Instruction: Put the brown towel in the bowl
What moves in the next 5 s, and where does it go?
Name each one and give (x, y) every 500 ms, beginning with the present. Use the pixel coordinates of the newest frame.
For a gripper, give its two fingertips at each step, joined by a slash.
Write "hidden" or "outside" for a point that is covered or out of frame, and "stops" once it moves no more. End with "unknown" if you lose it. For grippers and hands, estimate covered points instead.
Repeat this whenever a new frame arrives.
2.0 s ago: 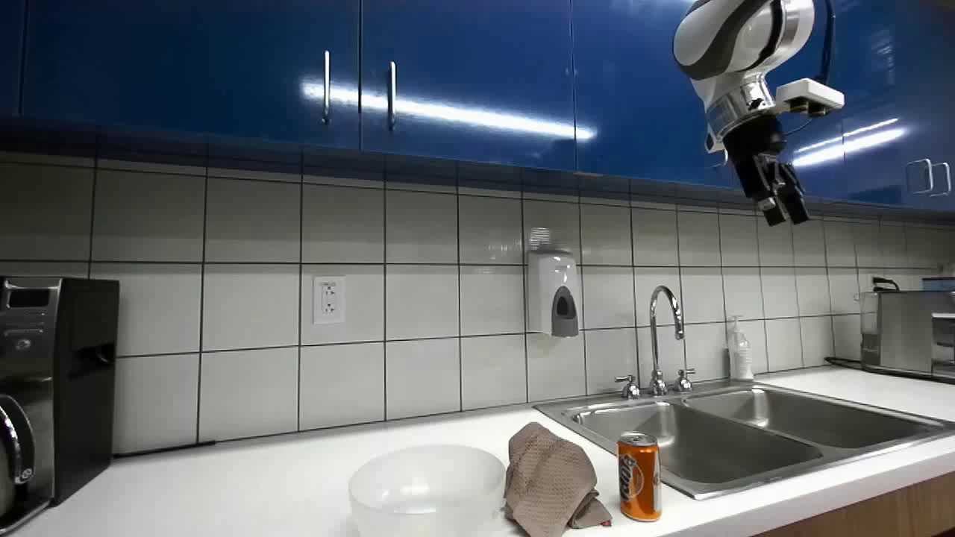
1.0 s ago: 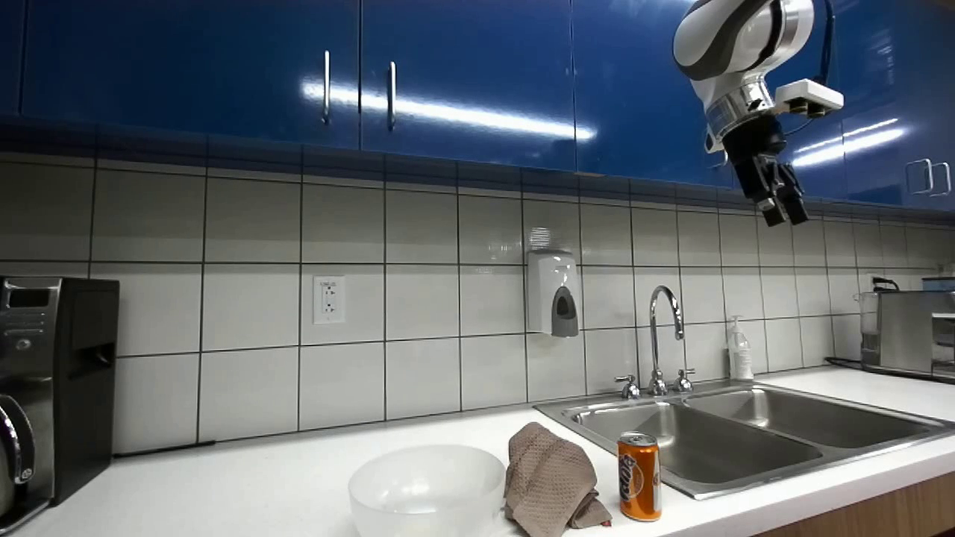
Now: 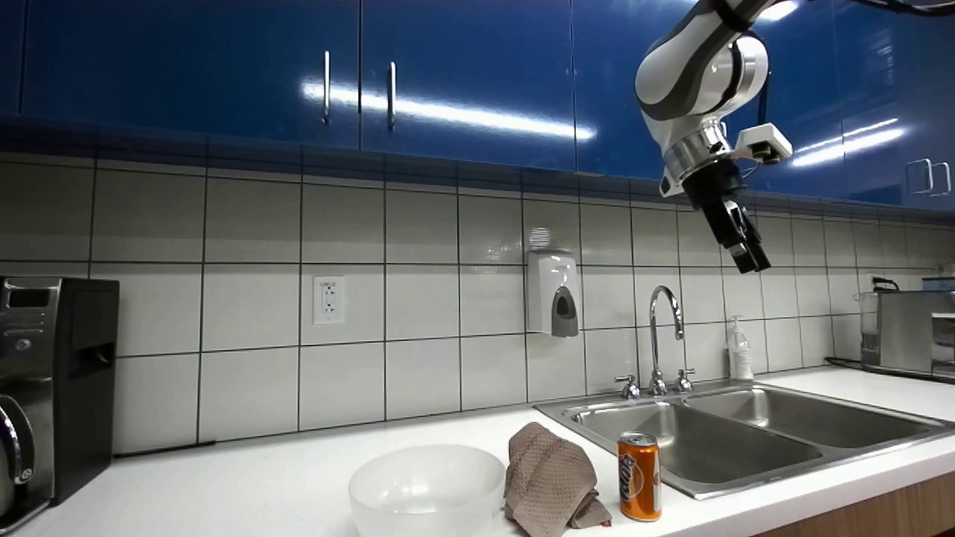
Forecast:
gripper: (763, 271)/(754, 272) (745, 302)/(743, 305) (716, 325)/(718, 330) (683, 345)/(690, 353) (647, 352)/(653, 361) (605, 369)/(612, 379) (567, 393)/(577, 403) (543, 408)/(553, 418) (541, 427)/(551, 438) (545, 433)/(557, 444) (547, 435)/(559, 445)

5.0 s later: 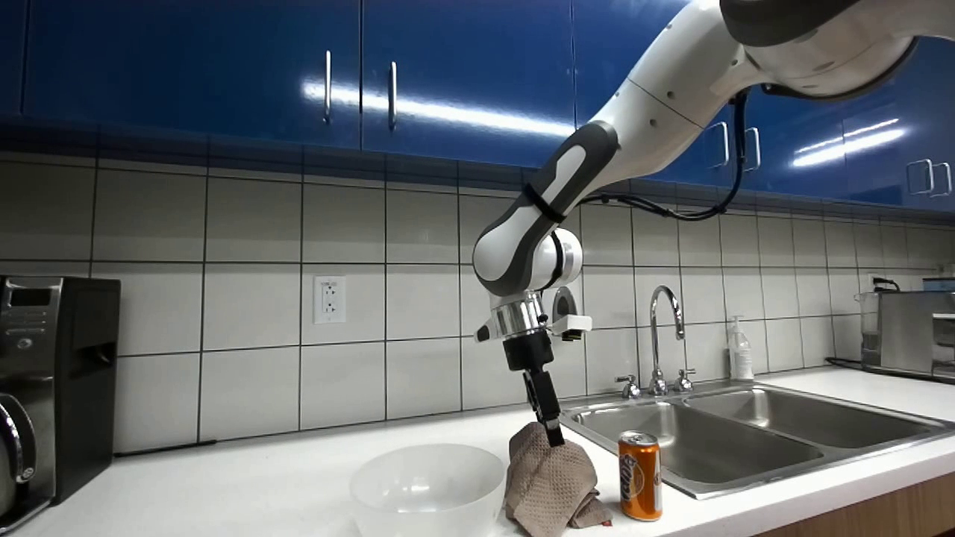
brown towel: (552, 480) (551, 482) (551, 486) (551, 488) (554, 490) (554, 486) (555, 476) (556, 467) (553, 450) (549, 428) (546, 410)
gripper: (547, 435)/(559, 445) (546, 440)/(558, 451) (539, 458)/(557, 473) (540, 467)/(552, 479) (545, 475)/(546, 476) (545, 468)/(546, 469) (548, 450)/(549, 451) (555, 445)/(556, 446) (553, 425)/(554, 426) (548, 399)/(549, 400) (549, 386)/(550, 387)

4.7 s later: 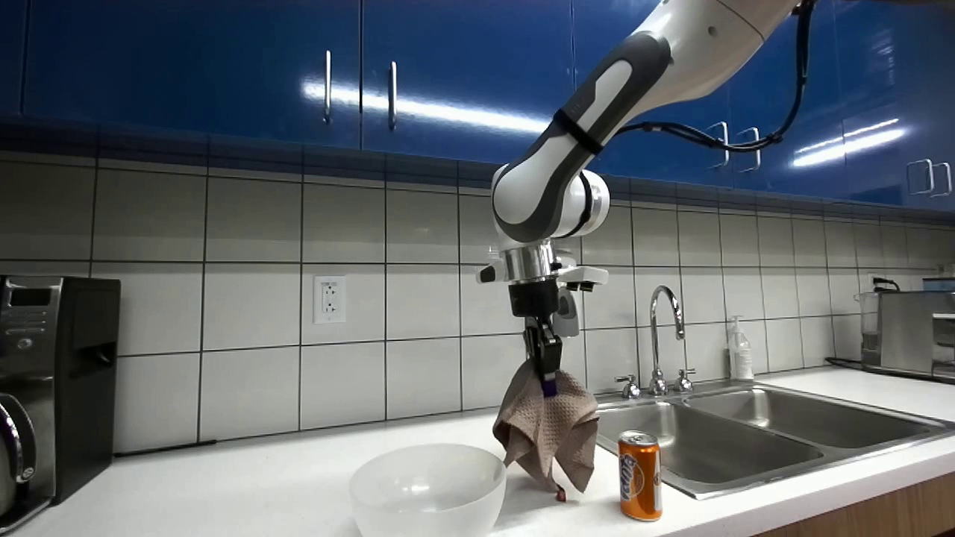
brown towel: (548, 421) (545, 405) (541, 390) (535, 376) (530, 362) (516, 361) (499, 364) (487, 363) (478, 368) (467, 385) (454, 406)
gripper: (549, 394)/(550, 395) (548, 381)/(549, 382) (544, 355)/(545, 356) (541, 341)/(542, 342) (533, 330)/(534, 331) (524, 328)/(526, 329) (502, 331)/(504, 332) (489, 328)/(491, 329) (481, 331)/(483, 332) (474, 346)/(476, 347) (457, 363)/(459, 363)

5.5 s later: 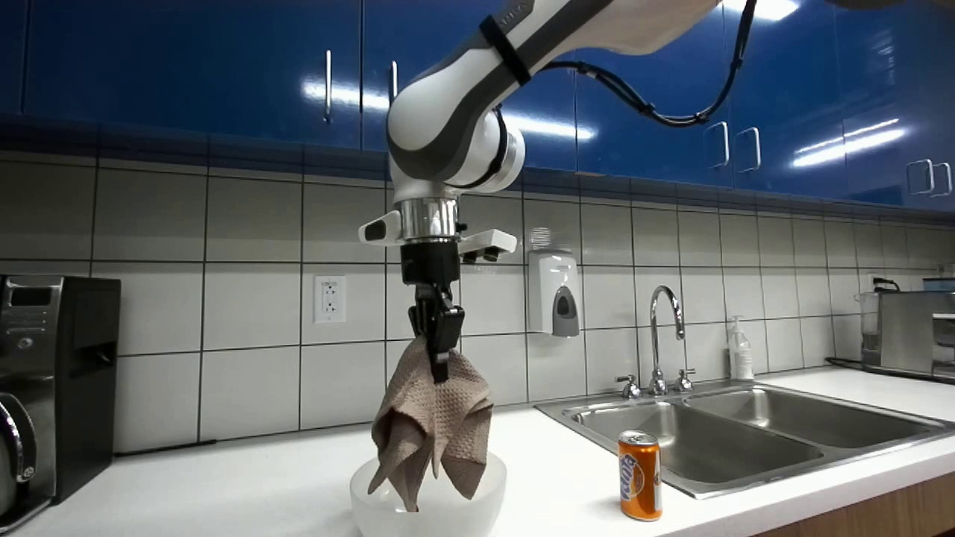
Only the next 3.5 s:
brown towel: (433, 419) (424, 452) (428, 473) (437, 476) stops
gripper: (437, 379)/(440, 380) (434, 413)/(436, 414) (443, 442)/(447, 443) (438, 437)/(459, 444) (439, 416)/(467, 424) (446, 385)/(472, 390) (478, 385)/(499, 391) (530, 386)/(545, 391)

